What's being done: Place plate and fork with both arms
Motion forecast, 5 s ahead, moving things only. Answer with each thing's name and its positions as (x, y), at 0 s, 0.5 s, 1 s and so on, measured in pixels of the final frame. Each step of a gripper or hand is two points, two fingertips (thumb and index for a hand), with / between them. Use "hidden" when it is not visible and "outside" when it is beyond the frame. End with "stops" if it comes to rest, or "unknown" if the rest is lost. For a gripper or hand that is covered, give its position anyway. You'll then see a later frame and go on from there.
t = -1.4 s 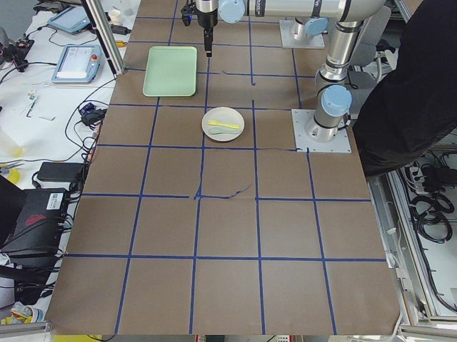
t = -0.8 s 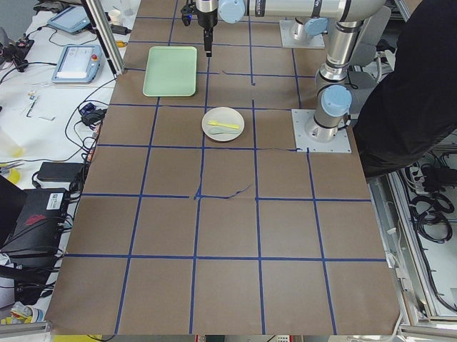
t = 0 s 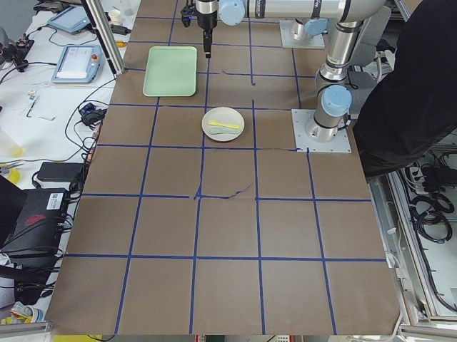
white round plate: (223, 124) (223, 124) (223, 124) (223, 124) (223, 124) (223, 124) (223, 124) (223, 124) (221, 125) (218, 125) (204, 107)
left gripper: (208, 58)/(208, 56) (208, 58)/(208, 56) (208, 58)/(207, 56) (208, 59)/(207, 57) (210, 84)/(209, 82) (212, 110)/(211, 107) (218, 128)/(216, 123) (224, 146)/(222, 138) (224, 149)/(222, 143) (219, 144)/(218, 142) (205, 126)/(204, 124)

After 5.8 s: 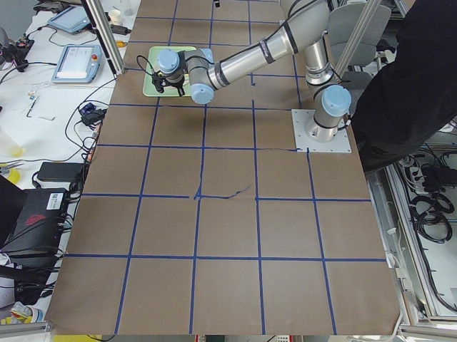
white round plate: (181, 77) (177, 73) (172, 69) stops
left gripper: (182, 95)/(181, 93) (178, 91)/(176, 88) (173, 86)/(171, 82) (171, 84)/(169, 79) (175, 92)/(171, 87) (179, 100)/(174, 96) (182, 106)/(177, 102) stops
right gripper: (218, 7)/(216, 6) (218, 8)/(216, 8) (218, 9)/(215, 9) (209, 12)/(206, 11) (198, 26)/(195, 25) (187, 40)/(184, 38) (179, 52)/(176, 50) (178, 59)/(175, 57) (177, 66)/(175, 64) stops

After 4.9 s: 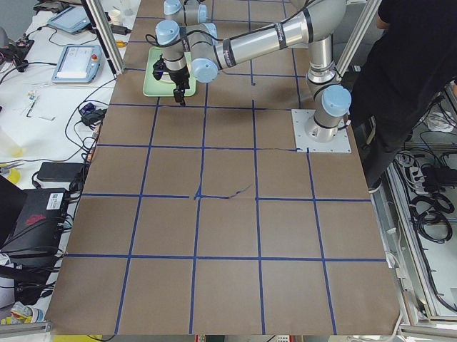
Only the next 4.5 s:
left gripper: (184, 105)/(178, 101) (183, 105)/(177, 101) (183, 105)/(177, 100) (183, 104)/(178, 100) (188, 96)/(183, 93) (193, 86)/(190, 82) (199, 76)/(197, 72) (210, 65)/(208, 61) (212, 61)/(210, 57) (210, 60)/(208, 57)
right gripper: (176, 69)/(174, 67) (174, 58)/(173, 56) (175, 50)/(173, 49) (177, 48)/(175, 46) outside outside outside outside outside outside
human hand: outside outside (449, 6)/(442, 11) (451, 12)/(445, 16) (445, 14)/(438, 18) (435, 15)/(429, 19) (426, 16)/(419, 21) outside outside (384, 70)/(378, 76)

